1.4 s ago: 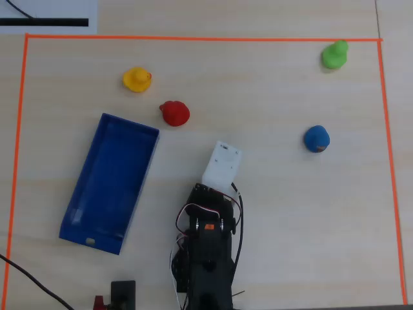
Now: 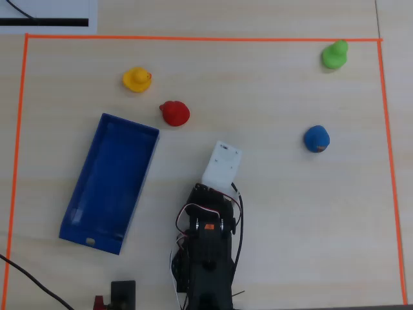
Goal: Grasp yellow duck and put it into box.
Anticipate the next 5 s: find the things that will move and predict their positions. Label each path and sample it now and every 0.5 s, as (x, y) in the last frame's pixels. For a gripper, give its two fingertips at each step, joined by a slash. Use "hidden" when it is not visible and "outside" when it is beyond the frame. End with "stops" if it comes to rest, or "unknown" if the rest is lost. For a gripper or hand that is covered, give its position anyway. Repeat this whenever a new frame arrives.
gripper: (208, 190)/(208, 190) (208, 190)/(208, 190) (208, 190)/(208, 190) (208, 190)/(208, 190) (208, 190)/(208, 190) (209, 176)/(179, 165) (182, 104)/(149, 89) (165, 90)/(134, 76) (154, 87)/(123, 72) (151, 81)/(142, 76) (165, 79)/(161, 77)

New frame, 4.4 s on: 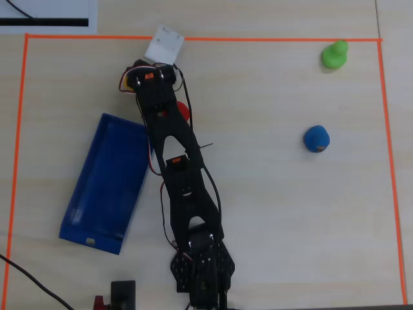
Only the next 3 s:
yellow rubber duck: (137, 79) hidden hidden hidden hidden (116, 173) (116, 173)
gripper: (152, 84)/(133, 74) (157, 76)/(152, 73) (182, 139)/(178, 136) (143, 161)/(138, 159) (118, 167)/(112, 165) (131, 157)/(118, 153) (188, 168)/(188, 168)

